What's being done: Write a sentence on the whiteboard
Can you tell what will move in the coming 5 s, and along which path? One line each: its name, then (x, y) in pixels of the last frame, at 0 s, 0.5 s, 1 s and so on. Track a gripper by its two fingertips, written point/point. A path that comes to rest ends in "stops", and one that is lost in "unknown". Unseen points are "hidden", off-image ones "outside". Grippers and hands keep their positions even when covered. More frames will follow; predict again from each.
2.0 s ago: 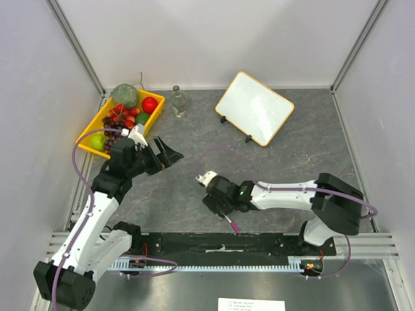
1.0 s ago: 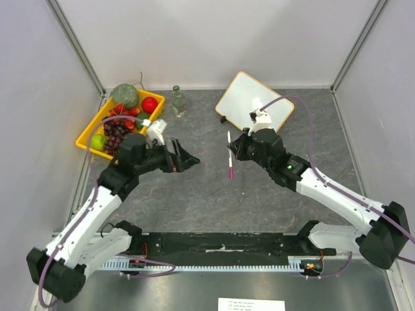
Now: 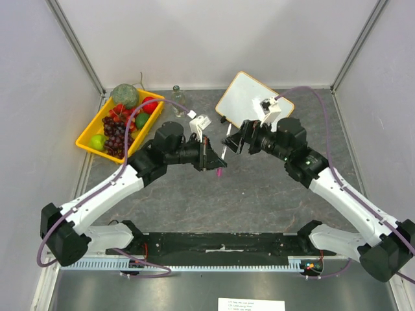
white marker with magenta cap: (224, 150) (211, 169) (206, 178) (206, 180) (206, 182) (206, 183) (205, 185) (205, 183) (226, 166) (248, 148) (267, 132)
robot's left gripper: (226, 164)/(226, 164) (206, 184)/(206, 184) (201, 194)/(201, 194) (201, 196)/(201, 196) (200, 197)/(200, 197) (200, 197)/(200, 197) (199, 198)/(199, 198) (196, 190)/(200, 199) (194, 150)/(210, 156) (239, 142)/(246, 138) (266, 130)/(268, 127)
robot's right gripper: (224, 139)/(241, 136) (224, 151)/(226, 135) (224, 164)/(221, 150) (212, 179)/(210, 174) (211, 180)/(211, 180) (209, 178)/(208, 176) (208, 181)/(207, 179) (207, 179)/(207, 178) (232, 139)/(233, 139) (267, 132)/(268, 132) (270, 131)/(270, 131)

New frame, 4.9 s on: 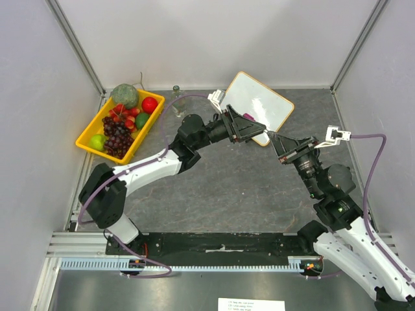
white marker with magenta cap: (267, 132) (267, 130) (240, 116) (214, 122) (219, 143) (223, 159) (222, 149) (249, 132) (256, 125) (253, 128) (249, 136)
robot's left gripper: (263, 129)/(266, 126) (270, 126)/(270, 126) (250, 118)/(250, 118) (219, 121)/(219, 121) (223, 156)/(223, 156) (228, 161)/(228, 161) (219, 156)/(224, 169) (218, 150)/(228, 161) (240, 147)/(241, 148) (236, 149)/(236, 149) (230, 161)/(230, 161)
robot's right gripper: (270, 131)/(271, 131) (270, 131)/(271, 131) (254, 133)/(269, 133) (231, 142)/(246, 129) (223, 169)/(220, 155) (220, 177)/(219, 175) (217, 168)/(217, 168) (234, 144)/(234, 144) (239, 136)/(239, 136) (236, 136)/(245, 132) (234, 147)/(234, 134)

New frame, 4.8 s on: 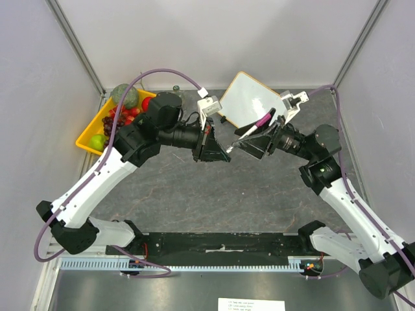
white marker with magenta cap: (250, 133) (249, 142) (248, 144) (246, 145) (244, 146) (260, 141) (284, 143) (292, 144) (291, 145) (288, 147) (287, 149)
yellow-framed whiteboard: (255, 108) (255, 108) (255, 108) (255, 108) (255, 108) (255, 108) (255, 108) (255, 108) (254, 108) (249, 112) (232, 129)
robot's left gripper: (230, 158)/(230, 158) (229, 166)/(229, 166) (227, 169)/(227, 169) (227, 168)/(227, 168) (223, 159)/(228, 174) (210, 156)/(223, 164) (225, 137)/(242, 142) (240, 141)/(253, 146) (245, 139)/(251, 141) (246, 145)/(246, 145) (233, 164)/(233, 164)
robot's right gripper: (234, 142)/(236, 130) (236, 154)/(234, 146) (236, 154)/(234, 146) (235, 150)/(235, 149) (234, 151)/(234, 149) (254, 142)/(256, 141) (277, 144)/(278, 144) (284, 145)/(286, 146) (283, 146)/(285, 147) (280, 149)/(282, 149) (279, 151)/(281, 151)

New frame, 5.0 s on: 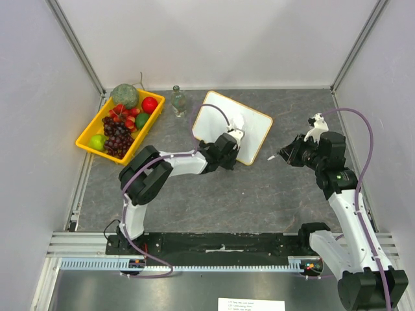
yellow-framed whiteboard: (232, 128) (232, 151) (232, 156) (233, 158) (233, 158) (233, 157) (233, 155) stops
robot's left gripper: (234, 163)/(234, 163) (237, 189)/(237, 189) (245, 200)/(257, 204) (252, 202)/(265, 207) (236, 207)/(251, 212) (244, 196)/(259, 202) (253, 191)/(267, 196) (245, 207)/(259, 215) (232, 199)/(247, 205) (245, 187)/(260, 192) (253, 190)/(268, 196)

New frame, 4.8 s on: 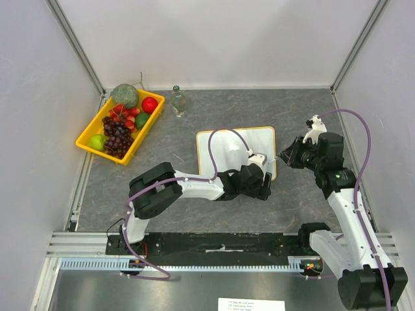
white marker with magenta cap: (286, 152) (286, 153) (285, 152) (268, 162) (256, 165) (250, 162) (248, 162) (249, 163) (250, 164) (251, 165) (253, 166)
yellow-framed whiteboard: (237, 156) (237, 156) (237, 156) (237, 156) (237, 156) (237, 156) (237, 157) (237, 161) (242, 170) (244, 181) (243, 181)
robot's left gripper: (254, 189)/(269, 194) (235, 202)/(250, 209) (205, 172)/(222, 176) (178, 174)/(189, 171) (193, 167)/(199, 165) (206, 158)/(212, 157) (210, 166)/(210, 166) (210, 175)/(210, 175) (217, 185)/(217, 185) (211, 205)/(213, 207) (207, 191)/(213, 196)
robot's right gripper: (280, 154)/(281, 154) (278, 155)/(280, 155) (277, 153)/(279, 153) (257, 166)/(259, 165) (240, 166)/(241, 165) (238, 163)/(239, 163) (239, 164)/(240, 163) (241, 164)/(242, 164) (242, 166)/(243, 165) (243, 166)/(244, 166) (246, 167)/(247, 166)

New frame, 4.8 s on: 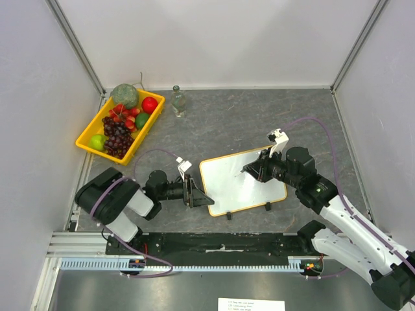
white marker with magenta cap: (253, 166) (254, 167) (257, 165) (258, 165) (258, 165) (258, 165) (257, 165) (252, 163) (246, 162) (242, 163) (240, 163)
robot's left gripper: (210, 197)/(214, 201) (192, 178)/(204, 182) (185, 185)/(200, 187) (182, 185)/(198, 185) (187, 183)/(201, 185) (188, 184)/(202, 186) (189, 185)/(202, 188) (196, 185)/(207, 189) (209, 183)/(215, 187) (212, 185)/(213, 186) (214, 185)/(214, 185)
robot's right gripper: (245, 167)/(246, 166) (246, 168)/(248, 167) (250, 165)/(251, 165) (251, 165)/(252, 165) (251, 167)/(252, 166) (250, 166)/(252, 166) (249, 165)/(251, 164) (245, 164)/(246, 163) (240, 163)/(241, 162) (235, 163)/(236, 162) (231, 166)/(232, 164)

